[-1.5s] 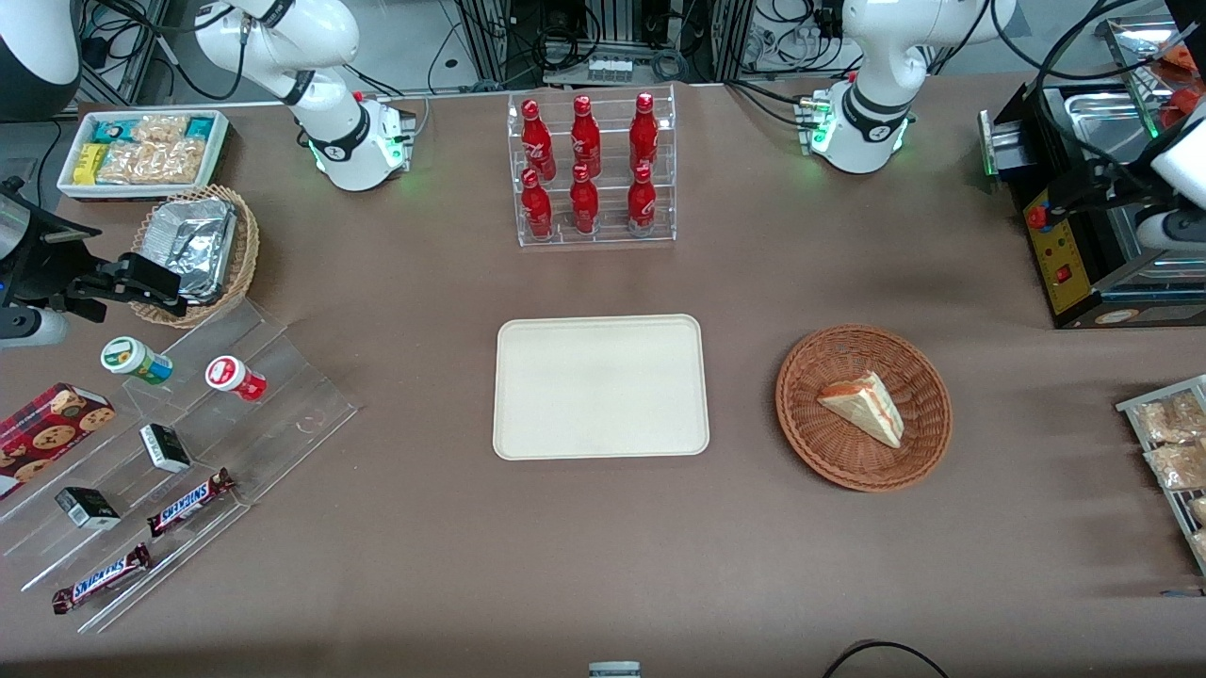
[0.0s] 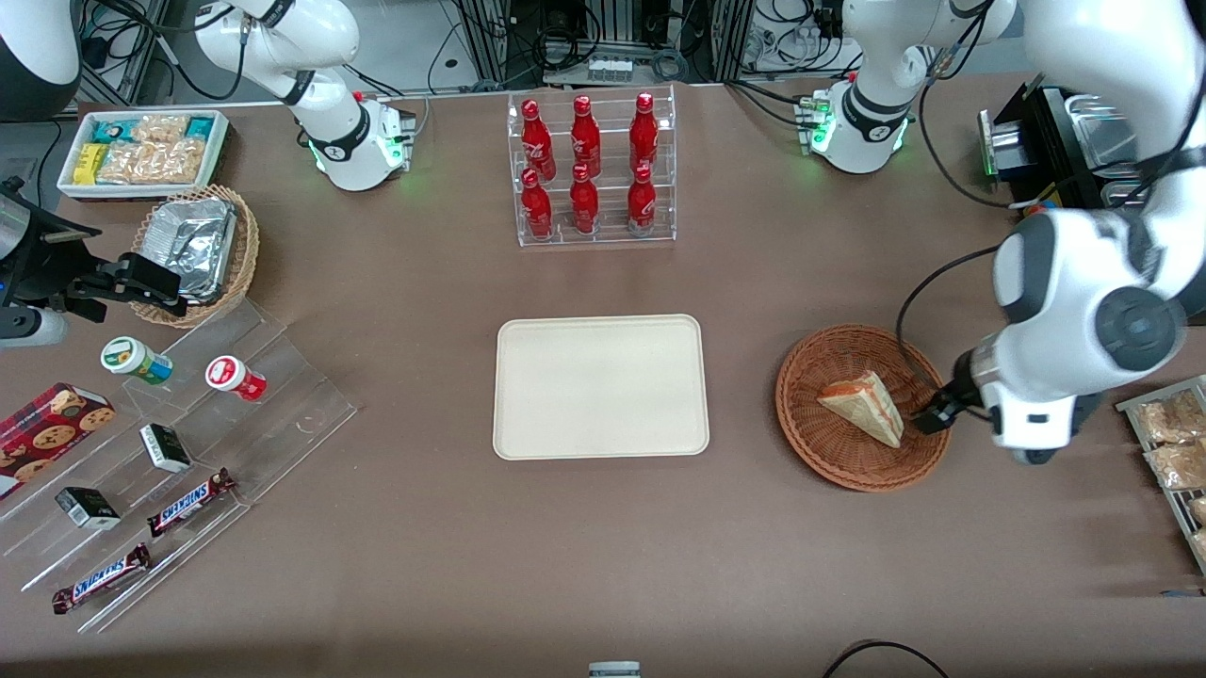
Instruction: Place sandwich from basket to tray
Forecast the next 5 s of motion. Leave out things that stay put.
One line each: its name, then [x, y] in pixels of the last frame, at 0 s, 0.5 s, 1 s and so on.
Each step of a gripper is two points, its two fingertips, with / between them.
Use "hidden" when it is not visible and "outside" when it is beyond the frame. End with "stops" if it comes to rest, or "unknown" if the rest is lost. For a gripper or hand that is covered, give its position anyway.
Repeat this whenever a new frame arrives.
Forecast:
triangular sandwich: [863, 407] [863, 407] [863, 407] [865, 407] [876, 407] [812, 408] [726, 411] [646, 411] [622, 399] stops
gripper: [918, 416]/[958, 373] [890, 427]/[917, 382] [860, 419]/[882, 374] [852, 401]/[866, 375] [864, 394]/[868, 387] [838, 354]/[844, 350] [698, 355]/[704, 353] [646, 381]/[651, 380] [623, 369]/[628, 369] [615, 372]/[640, 369] [650, 382]/[706, 366]

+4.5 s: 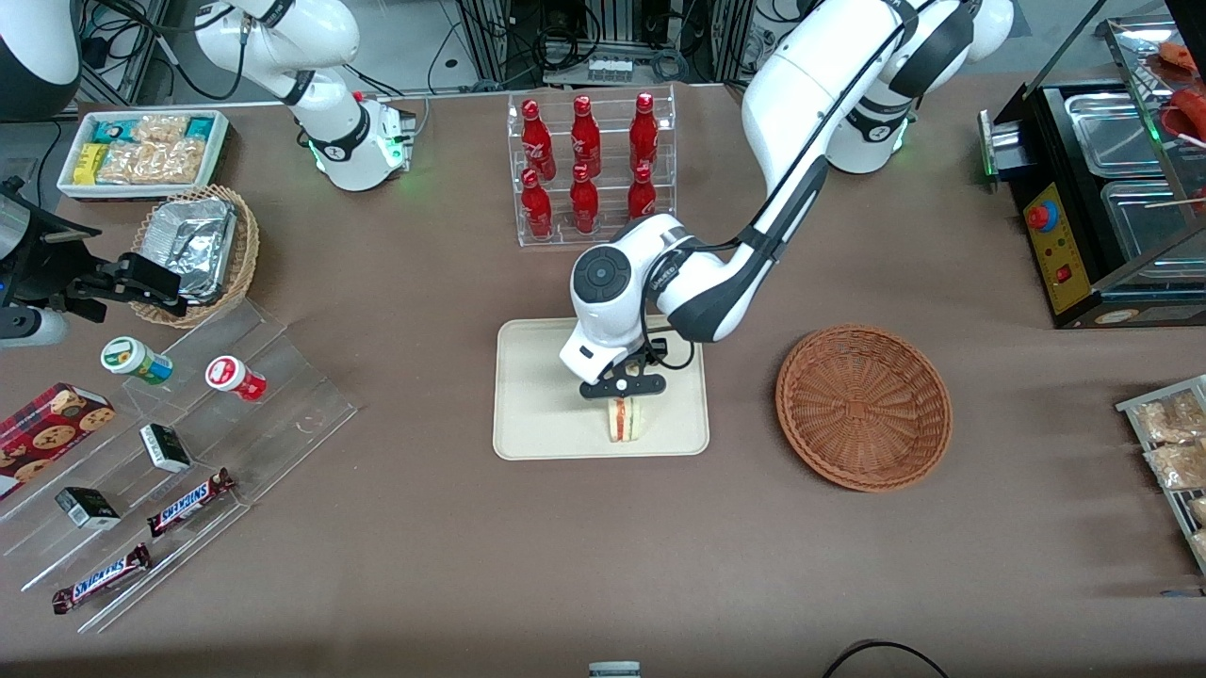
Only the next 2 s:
gripper: [616, 372]/[639, 369] [641, 382]/[697, 366] [799, 375]/[863, 351] [929, 301]/[1004, 284] [986, 242]/[1064, 227]

